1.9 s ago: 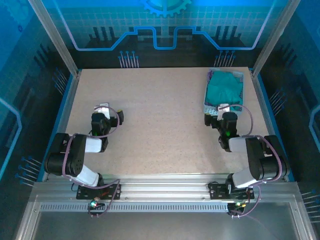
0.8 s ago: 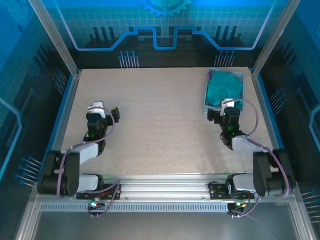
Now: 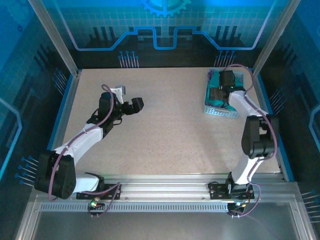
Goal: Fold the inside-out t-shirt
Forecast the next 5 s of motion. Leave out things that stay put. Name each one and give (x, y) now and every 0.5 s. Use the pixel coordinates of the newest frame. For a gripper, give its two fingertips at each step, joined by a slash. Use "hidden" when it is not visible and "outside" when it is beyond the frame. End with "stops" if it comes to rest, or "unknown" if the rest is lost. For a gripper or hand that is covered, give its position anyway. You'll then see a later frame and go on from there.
teal t-shirt: (225, 90) (224, 89) (201, 86) (146, 107) (137, 111) (138, 111) (138, 111) (138, 111) (141, 107) (145, 103) (140, 104)
light blue plastic basket: (224, 92) (224, 92) (224, 92) (224, 92) (224, 92) (235, 90) (247, 86) stops
purple garment: (224, 91) (224, 91) (224, 91) (224, 91) (224, 91) (234, 90) (246, 86) stops
robot's left gripper: (127, 103)/(141, 100) (126, 104)/(141, 102) (121, 101)/(136, 97) (84, 104)/(99, 94) (115, 110)/(130, 104) (119, 110)/(134, 105) (120, 113)/(136, 109) (110, 120)/(124, 113) (113, 121)/(126, 114) (129, 102)/(129, 102) (125, 67)/(132, 65)
robot's right gripper: (214, 95)/(230, 95) (224, 86)/(224, 86) (206, 44)/(206, 44) (141, 74)/(147, 71) (200, 93)/(215, 90) (214, 96)/(221, 94) (226, 89)/(238, 87) (152, 120)/(162, 110) (154, 133)/(156, 131) (161, 100)/(161, 100) (171, 83)/(171, 83)

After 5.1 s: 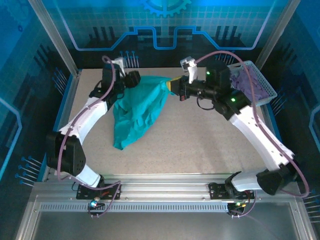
teal t-shirt: (137, 106) (143, 117) (143, 119) (145, 120) (147, 120) (156, 111) (166, 102) (171, 98) (171, 103) (168, 114) (166, 116)
robot's left gripper: (128, 76)/(137, 74) (146, 117)/(158, 120) (163, 110)/(164, 111) (157, 109)/(157, 109) (156, 107)/(157, 107) (156, 106)/(156, 106) (139, 94)/(140, 94) (122, 60)/(123, 60) (124, 66)/(124, 66) (132, 89)/(132, 89) (129, 87)/(129, 87)
robot's right gripper: (168, 83)/(168, 83) (169, 92)/(169, 92) (171, 95)/(171, 95) (174, 116)/(185, 112) (178, 129)/(188, 126) (176, 122)/(180, 121) (187, 99)/(187, 99) (204, 65)/(204, 65) (194, 83)/(194, 83) (180, 110)/(180, 110) (177, 109)/(182, 108)

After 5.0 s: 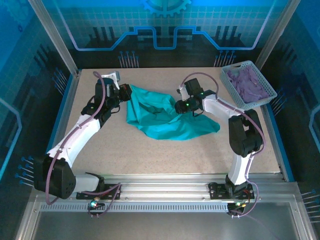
teal t-shirt: (166, 116) (166, 116) (166, 102) (154, 87) (156, 78) (153, 65) (158, 92) (162, 108) stops
robot's left gripper: (129, 87)/(129, 87) (128, 87)/(128, 87) (113, 68)/(114, 68) (91, 55)/(92, 55) (120, 45)/(120, 45) (93, 10)/(93, 10) (133, 137)/(138, 136) (167, 125)/(177, 132) (174, 127)/(182, 135) (173, 128)/(179, 134) (174, 128)/(174, 129)
robot's right gripper: (177, 109)/(182, 108) (182, 108)/(182, 107) (206, 71)/(206, 71) (227, 65)/(227, 65) (202, 42)/(202, 42) (226, 18)/(226, 18) (204, 114)/(204, 114) (208, 109)/(208, 109) (207, 108)/(207, 108) (207, 108)/(207, 108) (210, 108)/(211, 108)

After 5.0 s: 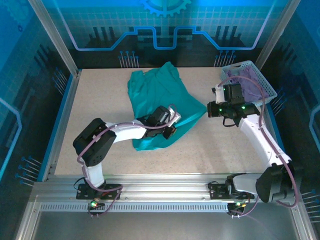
teal t-shirt: (162, 108) (159, 109) (161, 109) (161, 113) (162, 117) (162, 116) (161, 114) (158, 109) (154, 107) (153, 109) (153, 113)
robot's left gripper: (174, 129)/(174, 129) (169, 113)/(169, 113) (165, 107)/(165, 107) (165, 104)/(165, 104) (167, 103)/(167, 103) (167, 102)/(168, 102) (165, 100)/(165, 100) (160, 97)/(160, 97) (147, 86)/(147, 86) (122, 87)/(122, 87) (130, 88)/(130, 88)
robot's right gripper: (209, 108)/(209, 108) (175, 131)/(184, 122) (160, 134)/(164, 129) (161, 118)/(165, 115) (158, 117)/(163, 113) (154, 115)/(162, 109) (152, 116)/(161, 107) (151, 115)/(159, 104) (159, 114)/(159, 114) (159, 115)/(159, 115) (156, 115)/(156, 114)

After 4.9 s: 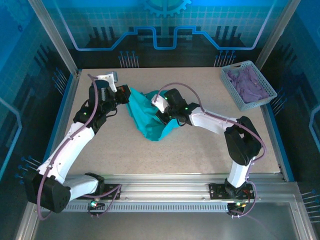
teal t-shirt: (153, 113) (154, 113) (154, 112) (153, 112) (150, 114) (148, 116) (147, 115) (150, 110) (151, 106) (150, 103) (152, 108)
robot's left gripper: (128, 88)/(128, 88) (135, 88)/(135, 88) (140, 88)/(140, 88) (144, 90)/(144, 90) (147, 90)/(147, 90) (146, 90)/(146, 90) (145, 90)/(145, 90) (147, 93)/(147, 93) (147, 90)/(147, 90) (134, 85)/(134, 85) (129, 87)/(129, 87)
robot's right gripper: (157, 114)/(157, 113) (152, 127)/(154, 122) (158, 113)/(160, 110) (159, 114)/(162, 110) (150, 122)/(153, 115) (147, 124)/(150, 117) (142, 119)/(145, 112) (146, 113)/(151, 106) (151, 117)/(158, 107) (156, 112)/(156, 111) (158, 108)/(158, 108)

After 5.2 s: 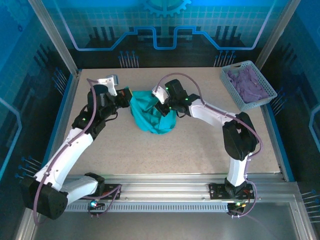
teal t-shirt: (154, 112) (153, 111) (160, 118) (162, 118) (158, 111) (151, 120) (151, 121) (162, 122) stops
robot's left gripper: (130, 90)/(130, 90) (119, 93)/(119, 93) (123, 116)/(131, 112) (152, 114)/(160, 114) (134, 100)/(134, 100) (135, 108)/(135, 108) (135, 111)/(135, 111) (130, 112)/(137, 109) (155, 120)/(164, 121) (158, 112)/(158, 112) (158, 112)/(158, 112)
robot's right gripper: (156, 106)/(156, 106) (158, 99)/(158, 99) (165, 97)/(165, 97) (165, 99)/(165, 99) (179, 92)/(179, 92) (167, 116)/(170, 113) (160, 118)/(163, 114) (168, 102)/(168, 102) (165, 106)/(165, 106) (176, 100)/(178, 99) (171, 113)/(178, 109)

